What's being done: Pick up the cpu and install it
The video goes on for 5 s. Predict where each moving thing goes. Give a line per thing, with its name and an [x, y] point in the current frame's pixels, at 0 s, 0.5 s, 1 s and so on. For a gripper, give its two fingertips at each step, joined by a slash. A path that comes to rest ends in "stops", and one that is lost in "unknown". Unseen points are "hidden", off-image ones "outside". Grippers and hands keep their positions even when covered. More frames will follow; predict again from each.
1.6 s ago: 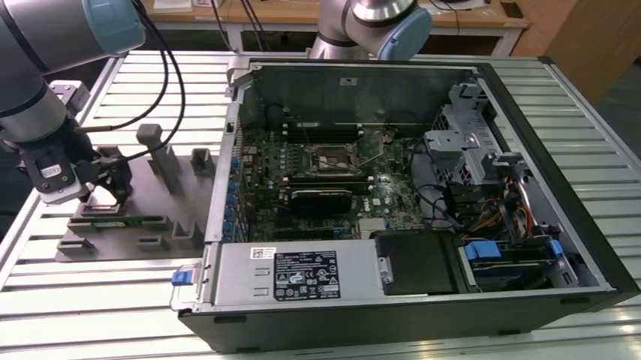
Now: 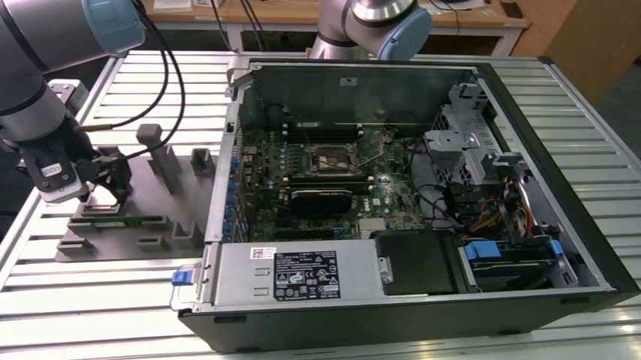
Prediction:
silver square CPU: [104, 197] [104, 197] [104, 197] [104, 197] [104, 197] [104, 197] [102, 195] [100, 192] [97, 189] [94, 185] [91, 182]
gripper: [124, 197]/[90, 197] [125, 197]/[91, 197] [125, 197]/[91, 197] [124, 197]/[92, 197] [122, 198]/[95, 198] [122, 198]/[95, 198] [121, 196]/[93, 196] [119, 194]/[91, 193] [117, 191]/[89, 191] [115, 188]/[86, 187] [110, 182]/[81, 182]

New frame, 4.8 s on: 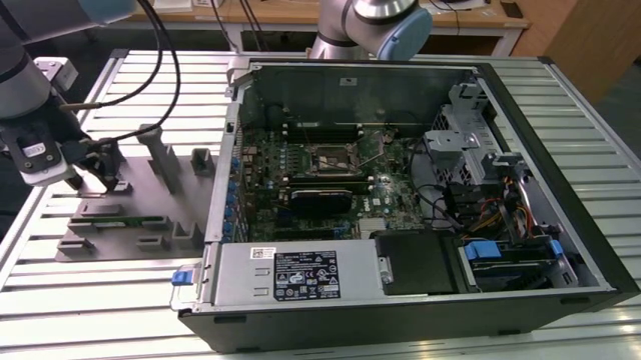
silver square CPU: [92, 183] [89, 179] [86, 176] [83, 172] [80, 168] [77, 164] [74, 160] [71, 156] [68, 152] [64, 148] [61, 144]
gripper: [112, 184]/[83, 184] [109, 180]/[79, 180] [106, 177]/[77, 176] [104, 173]/[74, 173] [101, 170]/[71, 169] [99, 166]/[68, 166] [96, 163]/[65, 162] [93, 159]/[61, 158] [90, 155]/[58, 154] [87, 150]/[54, 150] [83, 145]/[50, 144]

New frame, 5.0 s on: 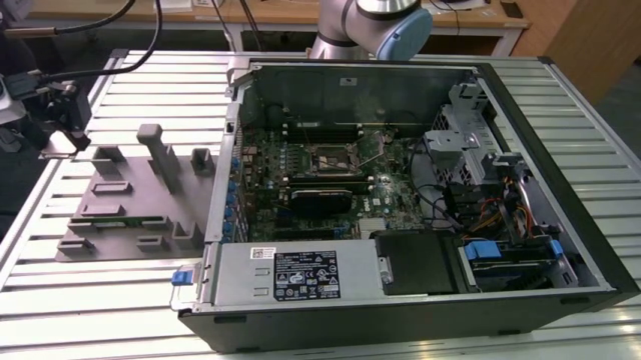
silver square CPU: [61, 144] [57, 138] [52, 133] [48, 128] [43, 123] [39, 117] [34, 111] [30, 106] [26, 102] [22, 98] [19, 94]
gripper: [83, 145]/[50, 144] [79, 139]/[45, 139] [76, 135]/[41, 134] [72, 130]/[37, 129] [68, 124]/[32, 124] [65, 119]/[28, 119] [60, 113]/[23, 113] [55, 107]/[18, 106] [51, 101]/[12, 100] [47, 95]/[8, 95] [47, 95]/[8, 94]

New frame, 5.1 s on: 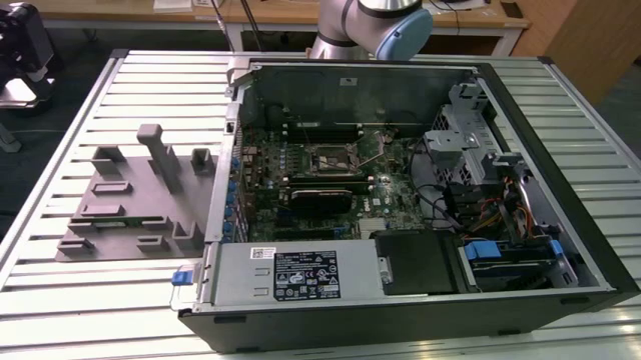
silver square CPU: [18, 93] [23, 93] [27, 93] [33, 93] [40, 93] [46, 93] [53, 93] [60, 93] [68, 93] [75, 93] [83, 92]
gripper: [47, 95]/[7, 94] [50, 95]/[11, 94] [56, 95]/[17, 94] [62, 95]/[23, 94] [69, 95]/[30, 94] [75, 95]/[36, 94] [82, 95]/[43, 94] [89, 95]/[50, 94] [96, 95]/[57, 94] [103, 95]/[64, 94] [111, 95]/[72, 94]

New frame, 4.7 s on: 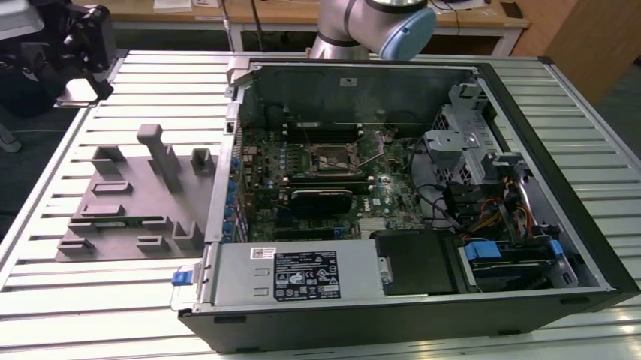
silver square CPU: [78, 93] [87, 92] [96, 92] [105, 92] [114, 92] [123, 92] [131, 92] [139, 92] [147, 92] [156, 92] [161, 92]
gripper: [106, 95]/[67, 94] [114, 95]/[75, 94] [122, 95]/[84, 94] [131, 95]/[92, 94] [139, 95]/[101, 94] [148, 95]/[110, 94] [156, 95]/[118, 94] [164, 95]/[126, 94] [172, 95]/[134, 94] [180, 95]/[142, 94] [190, 95]/[152, 94]

